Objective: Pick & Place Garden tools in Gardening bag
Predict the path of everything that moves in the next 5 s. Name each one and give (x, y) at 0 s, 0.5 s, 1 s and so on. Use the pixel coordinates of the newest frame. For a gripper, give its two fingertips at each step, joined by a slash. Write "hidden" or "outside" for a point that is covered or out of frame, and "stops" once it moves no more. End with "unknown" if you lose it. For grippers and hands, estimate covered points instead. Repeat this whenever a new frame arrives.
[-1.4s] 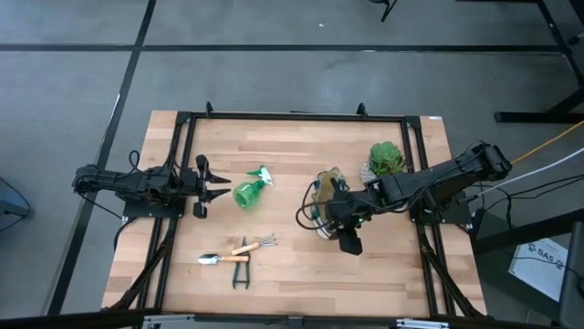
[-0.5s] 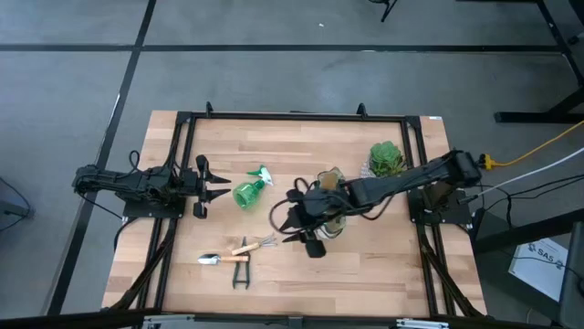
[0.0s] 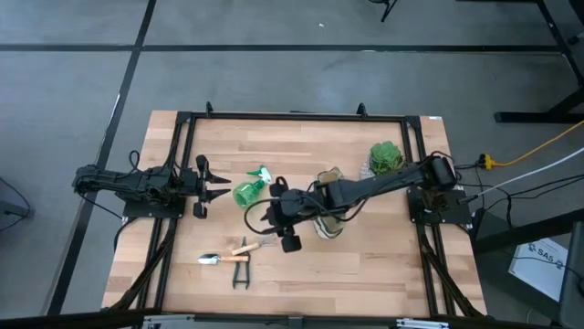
wooden-handled hand rake: (255, 245) (255, 245) (255, 245) (255, 245) (255, 245) (255, 245) (255, 245) (255, 245) (257, 247) (264, 244) (285, 236)
robot's right gripper: (264, 231)/(262, 221) (260, 224)/(259, 214) (259, 230)/(256, 220) (256, 237)/(252, 228) (258, 252)/(254, 238) (255, 253)/(251, 238) (255, 251)/(252, 236) (255, 253)/(252, 239) (256, 247)/(256, 243) (266, 247)/(266, 243) (287, 239)/(286, 235)

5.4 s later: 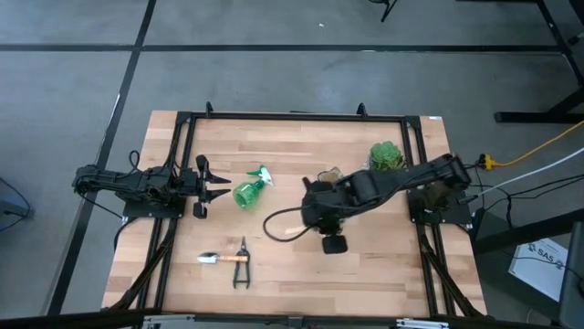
wooden-handled hand rake: (308, 227) (329, 220) (323, 218) (318, 186) (311, 167) (307, 173) (307, 195) (312, 218) (315, 219) stops
robot's right gripper: (316, 229)/(315, 225) (334, 221)/(335, 217) (322, 220)/(323, 216) (315, 191)/(317, 188) (310, 172)/(313, 169) (305, 174)/(308, 171) (305, 199)/(306, 195) (312, 225)/(313, 221) (315, 224)/(316, 220) (316, 221)/(318, 217) (321, 222)/(322, 219)

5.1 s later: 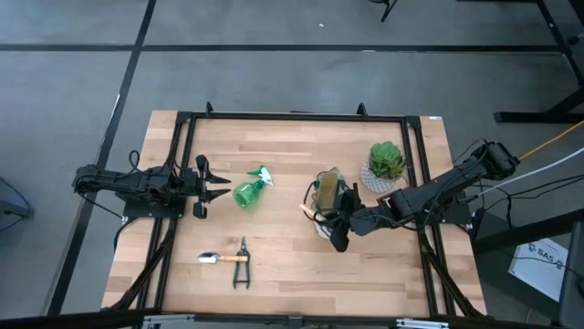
wooden-handled hand rake: (318, 218) (319, 219) (323, 209) (327, 200) (326, 193) (325, 193) (326, 198) stops
robot's right gripper: (321, 222)/(322, 219) (322, 224)/(323, 220) (323, 223)/(324, 219) (325, 213)/(327, 209) (325, 195)/(328, 192) (322, 199)/(325, 196) (325, 200)/(331, 194) (320, 202)/(328, 194) (313, 225)/(315, 211) (308, 240)/(307, 225) (298, 248)/(295, 232)

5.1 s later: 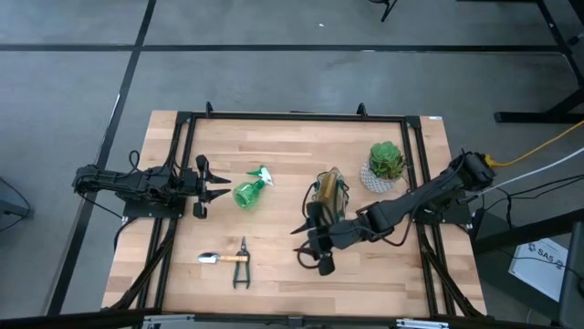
robot's right gripper: (295, 249)/(292, 234) (285, 252)/(282, 237) (284, 250)/(281, 235) (283, 250)/(281, 235) (283, 250)/(281, 235) (282, 250)/(281, 235) (318, 251)/(313, 235) (334, 208)/(332, 193) (341, 201)/(340, 191) (350, 203)/(350, 194) (352, 200)/(353, 191)

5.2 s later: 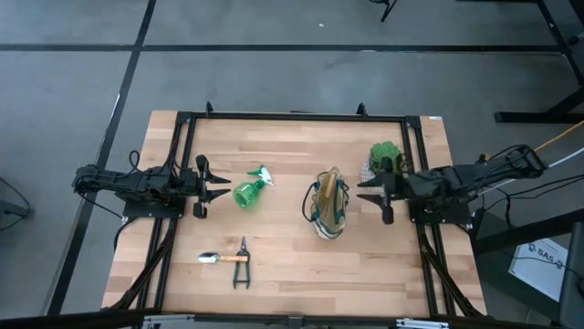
robot's right gripper: (357, 196)/(357, 186) (363, 206)/(362, 197) (363, 198)/(363, 188) (363, 190)/(362, 180) (363, 190)/(361, 181) (366, 194)/(364, 184) (363, 201)/(362, 191) stops

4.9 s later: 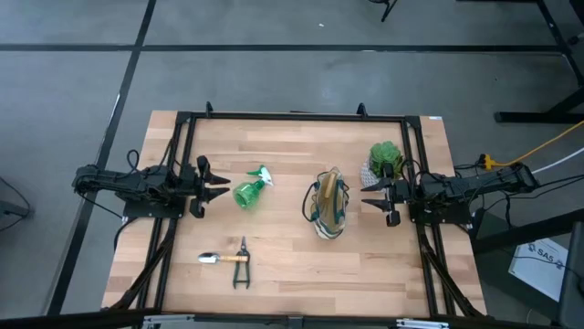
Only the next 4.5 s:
wooden-handled trowel: (223, 259) (223, 259) (223, 259) (223, 259) (223, 259) (223, 259) (222, 259) (222, 259) (222, 257) (223, 245)
robot's left gripper: (230, 182)/(230, 189) (230, 188)/(228, 193) (231, 206)/(228, 212) (244, 225)/(240, 232) (244, 251)/(241, 258) (242, 256)/(237, 267) (229, 260)/(224, 272) (232, 252)/(229, 264) (233, 251)/(231, 258) (239, 244)/(238, 247)

